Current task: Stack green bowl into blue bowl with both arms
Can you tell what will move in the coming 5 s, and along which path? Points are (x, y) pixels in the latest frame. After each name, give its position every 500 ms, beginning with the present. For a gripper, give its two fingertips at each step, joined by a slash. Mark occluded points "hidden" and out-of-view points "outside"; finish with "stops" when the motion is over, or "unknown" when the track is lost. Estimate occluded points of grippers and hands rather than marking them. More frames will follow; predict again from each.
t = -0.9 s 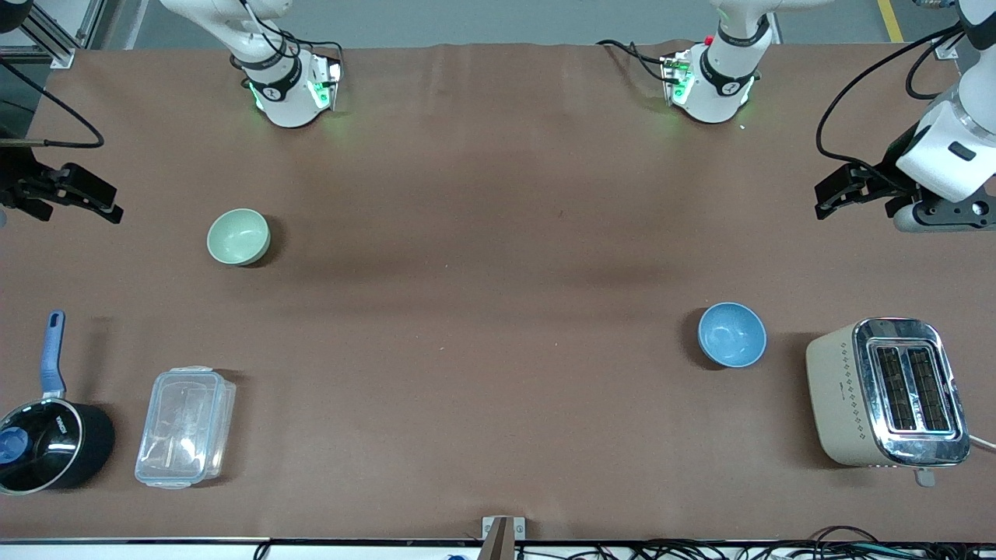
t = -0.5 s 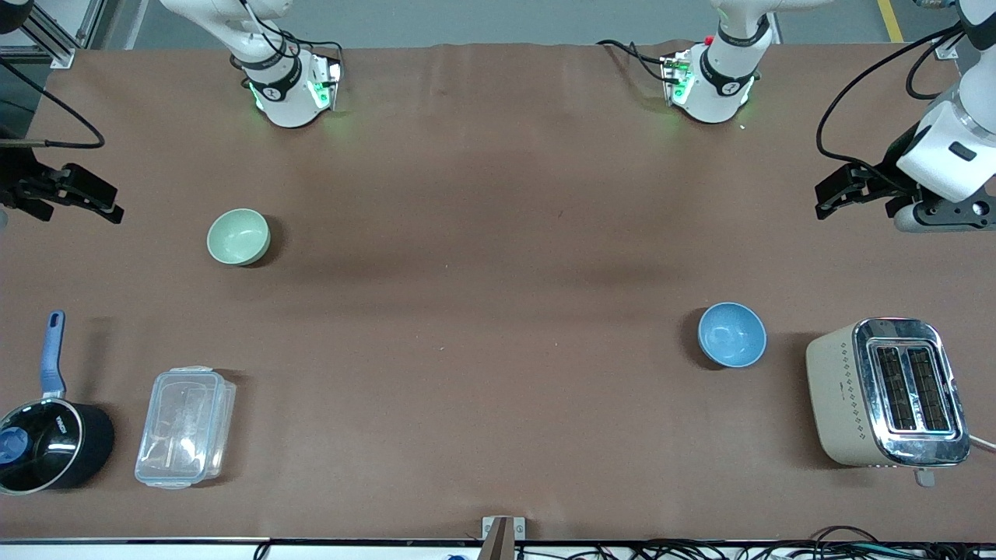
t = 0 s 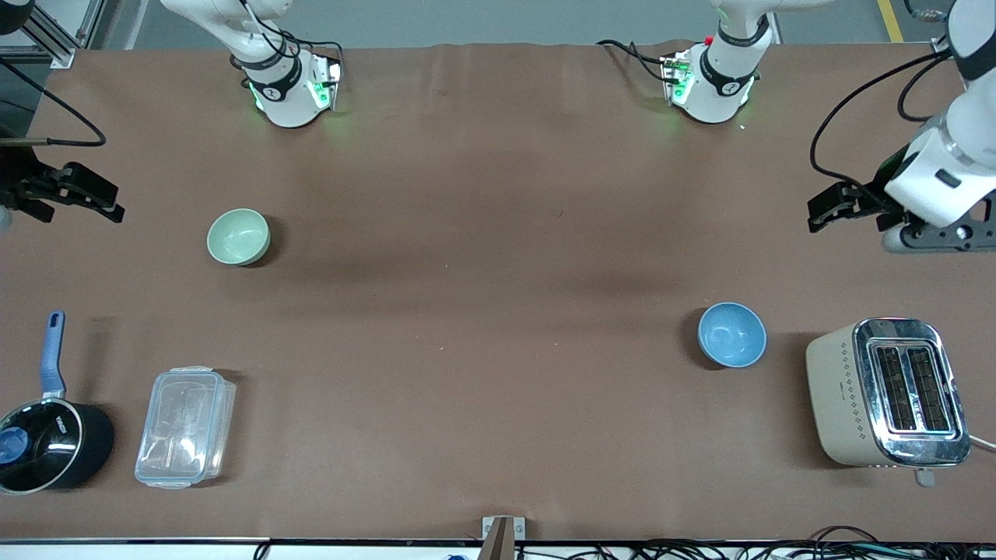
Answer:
green bowl: (238, 236) (238, 236) (238, 236) (238, 236) (238, 236) (238, 236) (239, 237) (241, 238) (226, 236) (180, 228) (147, 221)
blue bowl: (731, 334) (731, 334) (731, 334) (731, 334) (731, 334) (731, 334) (695, 324) (659, 313) (585, 294) (501, 285) (461, 291)
robot's left gripper: (812, 228)/(875, 226) (793, 249)/(851, 248) (764, 263)/(817, 262) (738, 307)/(781, 304) (740, 318)/(780, 313) (744, 321)/(765, 317) (755, 323)/(757, 323) (720, 319)/(723, 319) (612, 294)/(614, 294) (523, 280)/(526, 280) (491, 290)/(493, 289)
robot's right gripper: (55, 217)/(119, 217) (67, 226)/(127, 225) (98, 230)/(148, 230) (139, 234)/(180, 236) (166, 232)/(202, 236) (194, 231)/(223, 237) (212, 231)/(229, 235) (221, 233)/(223, 233) (209, 233)/(211, 233) (161, 228)/(163, 228) (120, 224)/(122, 224)

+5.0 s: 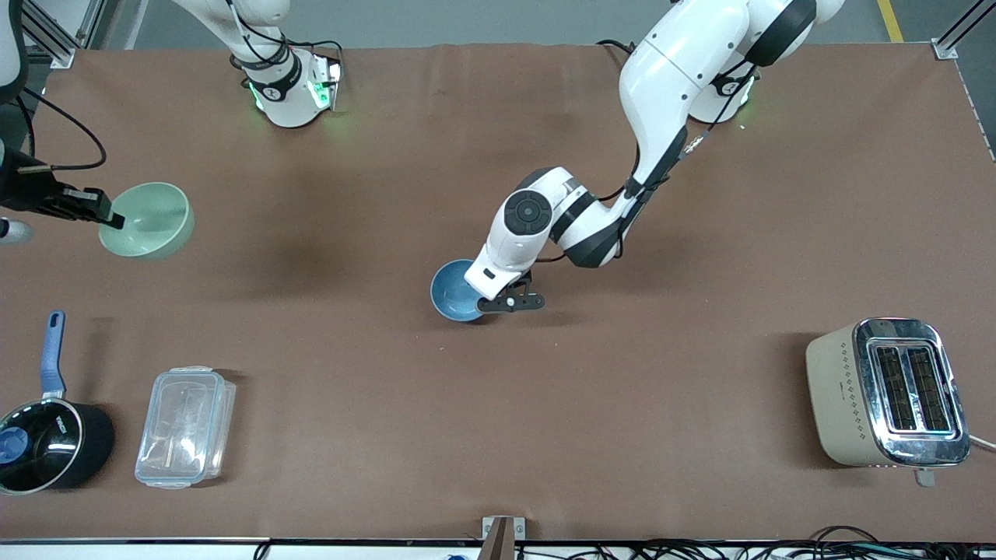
green bowl: (146, 221) (229, 226) (319, 258) (412, 291) (459, 296) (465, 296) stops
robot's left gripper: (490, 290)/(493, 290) (492, 298)/(501, 297) (514, 325)/(556, 321) (661, 327)/(718, 318) (751, 278)/(812, 266) (792, 235)/(856, 232) (792, 200)/(856, 200) (805, 188)/(869, 187) (814, 190)/(877, 187) stops
robot's right gripper: (120, 224)/(123, 224) (192, 229)/(194, 229) (287, 256)/(289, 257) (388, 287)/(390, 287) (433, 289)/(435, 289) (440, 286)/(441, 287) (439, 286)/(441, 287) (440, 289)/(442, 290) (436, 282)/(454, 289) (401, 279)/(440, 293) (265, 277)/(310, 294)

